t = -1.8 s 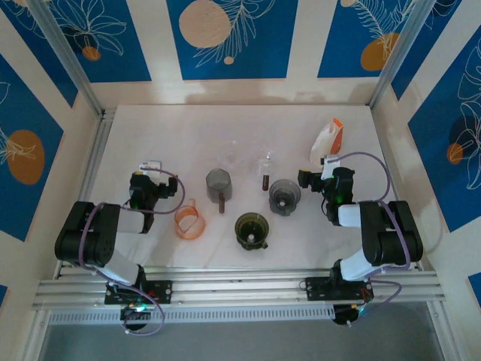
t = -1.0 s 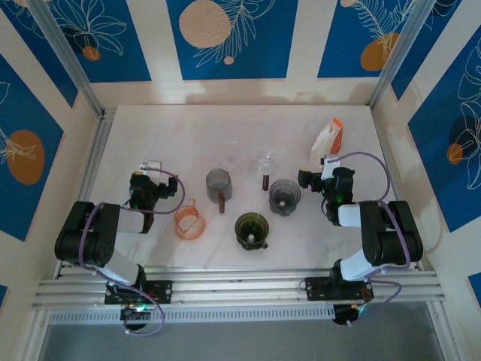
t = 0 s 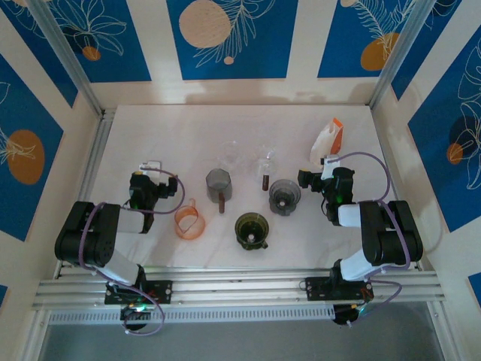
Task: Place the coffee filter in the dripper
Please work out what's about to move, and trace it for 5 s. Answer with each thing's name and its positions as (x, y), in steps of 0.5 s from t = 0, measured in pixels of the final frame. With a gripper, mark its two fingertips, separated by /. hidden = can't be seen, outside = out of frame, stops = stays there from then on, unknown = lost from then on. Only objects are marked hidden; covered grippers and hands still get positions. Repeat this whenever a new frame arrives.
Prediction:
orange glass pitcher: (189, 221) (189, 221) (189, 221) (189, 221) (189, 221) (190, 221) (194, 223) (208, 229) (215, 231) (219, 232) (240, 231)
green dripper: (252, 231) (252, 231) (252, 231) (252, 231) (252, 231) (252, 231) (252, 231) (252, 231) (251, 230) (252, 229) (277, 211)
robot's left gripper: (145, 173)/(171, 174) (141, 171)/(167, 172) (118, 160)/(143, 148) (121, 163)/(135, 145) (166, 179)/(180, 170) (173, 213)/(184, 210) (175, 221)/(181, 220) (193, 223)/(196, 223) (201, 225)/(204, 225) (204, 225)/(208, 226) (227, 223)/(231, 224)
robot's right gripper: (304, 170)/(328, 169) (307, 164)/(331, 165) (334, 147)/(355, 162) (310, 159)/(330, 173) (267, 185)/(289, 186) (260, 204)/(283, 201) (259, 206)/(282, 203) (263, 209)/(283, 207) (261, 221)/(272, 220) (264, 222)/(265, 222) (291, 208)/(292, 209)

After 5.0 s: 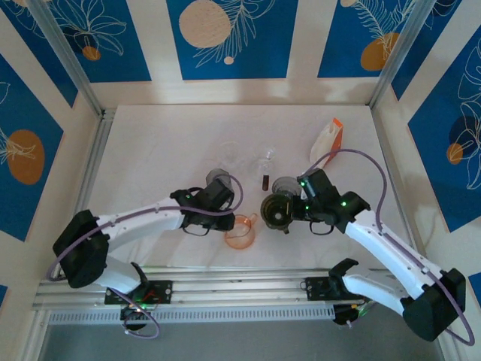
green dripper: (277, 211) (274, 200) (258, 208) (242, 216) stops
robot's left gripper: (227, 223)/(231, 224) (213, 195)/(239, 199) (179, 197)/(207, 200) (174, 200)/(202, 202) (174, 200)/(202, 202) (174, 201)/(202, 203) (174, 201)/(202, 202) (175, 201)/(201, 202) (175, 200)/(203, 203) stops
robot's right gripper: (291, 209)/(292, 209) (288, 197)/(289, 197) (258, 210)/(259, 210) (252, 211)/(252, 210) (251, 211)/(252, 211) (249, 213)/(256, 212) (251, 205)/(268, 203) (306, 159)/(318, 164) (331, 135)/(341, 142) (333, 129)/(341, 133) (335, 132)/(341, 135)

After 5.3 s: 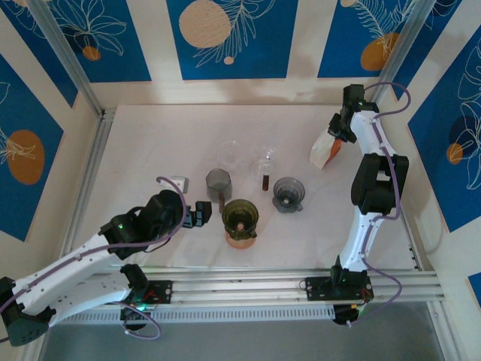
white and orange filter pack: (327, 144) (322, 142) (308, 136) (298, 139) stops
robot's right gripper: (337, 134)/(340, 136) (336, 134)/(337, 134) (316, 124)/(316, 124) (305, 129)/(305, 129) (302, 130)/(311, 129) (300, 123)/(313, 124) (279, 150)/(287, 151) (284, 152)/(291, 153) (287, 152)/(291, 152) (288, 151)/(289, 151) (287, 144)/(288, 144)

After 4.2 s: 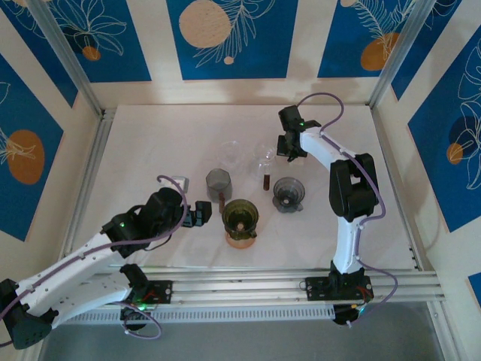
white paper coffee filter: hidden hidden hidden hidden hidden hidden hidden hidden (277, 155) (254, 192) (244, 206)
robot's right gripper: (288, 152)/(290, 152) (287, 149)/(287, 149) (284, 147)/(290, 148) (285, 151)/(291, 151) (287, 151)/(290, 151) (287, 150)/(288, 150) (288, 141)/(289, 141) (289, 134)/(290, 134) (280, 163)/(281, 162) (263, 207)/(263, 207) (248, 213)/(248, 213)

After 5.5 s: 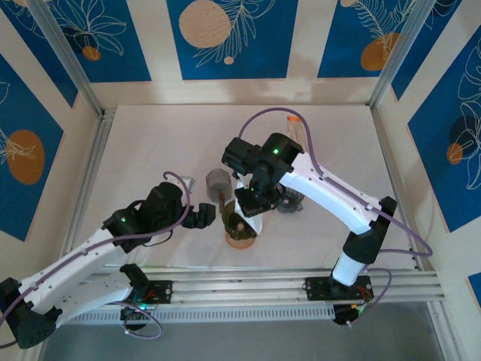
white paper coffee filter: (248, 208) (244, 209) (243, 209) (243, 209) (242, 211) stops
robot's left gripper: (186, 204)/(212, 208) (190, 206)/(215, 211) (192, 206)/(216, 209) (191, 204)/(216, 208) (191, 204)/(215, 208) (193, 202)/(217, 205) (202, 204)/(224, 206) (206, 208)/(225, 210) stops
robot's right gripper: (252, 214)/(253, 214) (243, 216)/(247, 215) (239, 210)/(254, 204) (247, 199)/(258, 197) (247, 200)/(251, 200) (250, 207)/(251, 207) (251, 208)/(251, 207) (251, 207)/(251, 207) (245, 207)/(257, 201) (255, 211)/(256, 211) (247, 211)/(263, 204)

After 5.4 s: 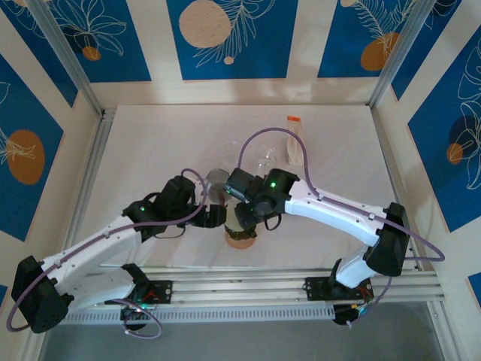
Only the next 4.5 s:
robot's left gripper: (206, 212)/(225, 214) (207, 212)/(224, 214) (206, 212)/(224, 214) (205, 206)/(226, 207) (213, 204)/(232, 204) (210, 204)/(228, 203) (210, 203)/(229, 202) (209, 194)/(228, 193) (192, 212)/(210, 211) (197, 215)/(211, 210)
robot's right gripper: (245, 218)/(262, 211) (253, 218)/(269, 212) (249, 219)/(264, 213) (251, 220)/(265, 215) (251, 220)/(265, 215) (251, 220)/(265, 215) (248, 219)/(265, 214) (250, 209)/(266, 204) (273, 226)/(286, 224) (270, 235)/(281, 234)

